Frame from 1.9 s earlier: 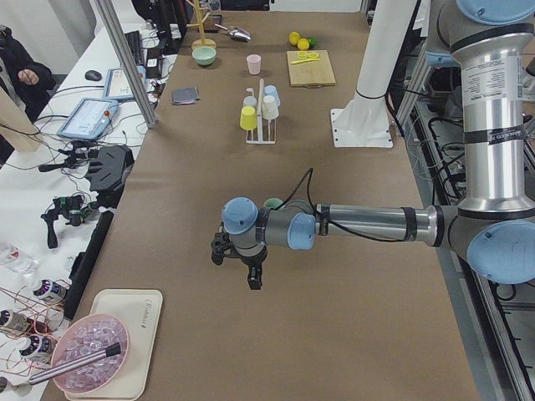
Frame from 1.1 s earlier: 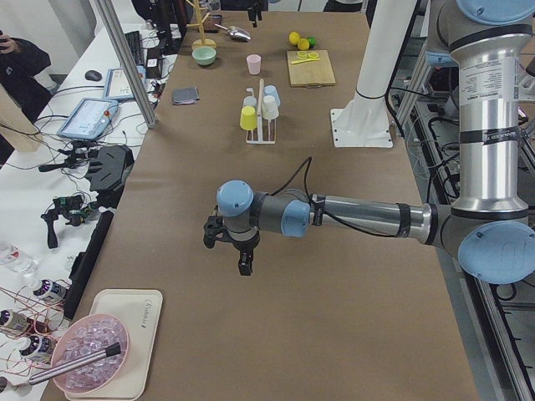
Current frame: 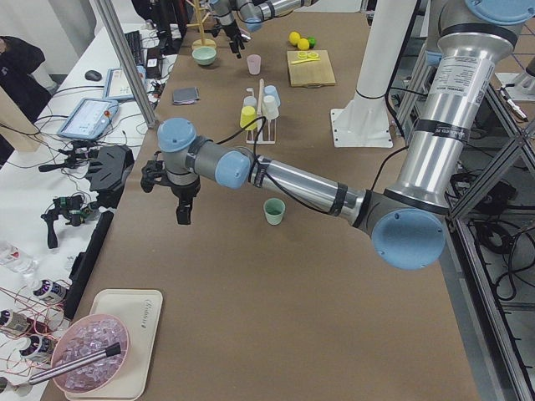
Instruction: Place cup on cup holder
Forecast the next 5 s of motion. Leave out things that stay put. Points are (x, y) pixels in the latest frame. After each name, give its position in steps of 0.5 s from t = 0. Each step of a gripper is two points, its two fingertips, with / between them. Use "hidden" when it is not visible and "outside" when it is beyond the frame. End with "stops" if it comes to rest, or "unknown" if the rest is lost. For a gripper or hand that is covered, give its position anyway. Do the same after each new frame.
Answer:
green cup: (274, 211) (274, 211) (274, 211) (274, 211) (274, 211) (274, 211) (274, 211) (276, 213) (278, 215) (269, 212) (245, 203)
left gripper: (183, 225)/(185, 220) (163, 222)/(165, 217) (185, 217)/(188, 207) (214, 212)/(218, 196) (238, 210)/(242, 190) (251, 215)/(254, 194) (263, 220)/(266, 198) (271, 224)/(273, 204) (276, 228)/(277, 209) (268, 227)/(269, 209) (242, 217)/(244, 201)
right gripper: (239, 58)/(243, 48) (236, 62)/(240, 52) (239, 63)/(243, 53) (243, 63)/(246, 53) (246, 63)/(249, 54) (248, 65)/(250, 56) (249, 66)/(251, 57) stops

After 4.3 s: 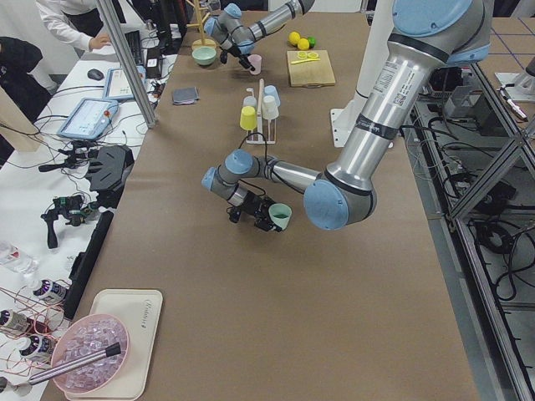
green cup: (279, 216) (255, 207) (230, 195) (203, 175) (191, 145) (178, 115) (178, 87) (209, 75) (236, 86) (250, 89) (259, 90)
pink cup: (254, 64) (253, 62) (247, 57) (234, 44) (235, 33) (236, 21) (236, 12) (236, 15) (238, 33) (241, 44) (243, 53)
left gripper: (279, 231)/(280, 212) (253, 221)/(255, 204) (225, 210)/(228, 194) (195, 190)/(199, 175) (184, 157)/(189, 143) (173, 124)/(179, 110) (173, 94)/(181, 82) (201, 83)/(214, 75) (229, 93)/(243, 82) (245, 97)/(257, 84) (255, 99)/(266, 84)
right gripper: (253, 70)/(255, 61) (252, 68)/(254, 60) (246, 62)/(248, 54) (232, 48)/(235, 39) (231, 35)/(238, 29) (231, 23)/(240, 18) (229, 14)/(241, 9) (229, 17)/(242, 12) (231, 33)/(244, 28) (233, 44)/(246, 39) (235, 53)/(248, 48)

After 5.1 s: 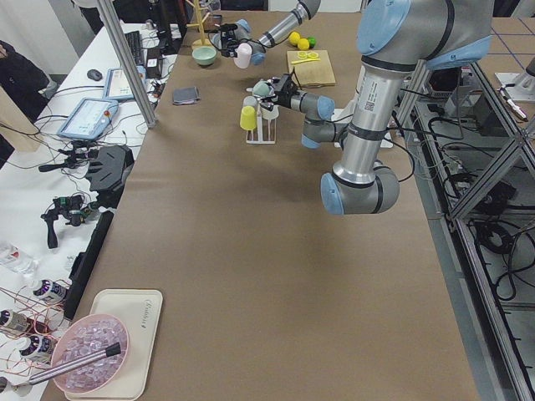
green cup: (262, 90) (262, 94) (262, 98) (266, 109) (270, 119) stops
pink cup: (243, 55) (245, 63) (248, 70) (250, 76) (252, 79) (252, 79) (252, 79) (251, 84) (249, 92) stops
left gripper: (257, 99)/(268, 84) (257, 103)/(268, 86) (257, 107)/(268, 89) (256, 110)/(268, 91) (253, 111)/(265, 90) (240, 108)/(253, 88) (205, 112)/(217, 93) (190, 137)/(198, 123) (181, 169)/(186, 163) (195, 208)/(198, 204) (218, 249)/(221, 245)
right gripper: (236, 55)/(249, 50) (238, 63)/(251, 57) (240, 70)/(252, 64) (242, 76)/(254, 69) (244, 79)/(255, 71) (244, 79)/(255, 71) (244, 79)/(255, 71) (241, 77)/(255, 68) (237, 74)/(255, 65) (240, 70)/(255, 61) (246, 64)/(255, 58)

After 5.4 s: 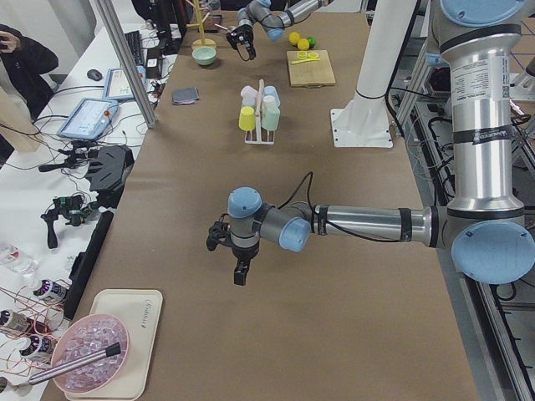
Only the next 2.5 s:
left gripper: (238, 285)/(240, 280) (246, 290)/(247, 285) (254, 296)/(255, 291) (251, 290)/(252, 285) (248, 285)/(249, 280) (247, 284)/(247, 279)
right gripper: (251, 59)/(255, 55) (262, 49)/(267, 46) (273, 39)/(278, 38) (269, 25)/(273, 24) (266, 15)/(268, 14) outside

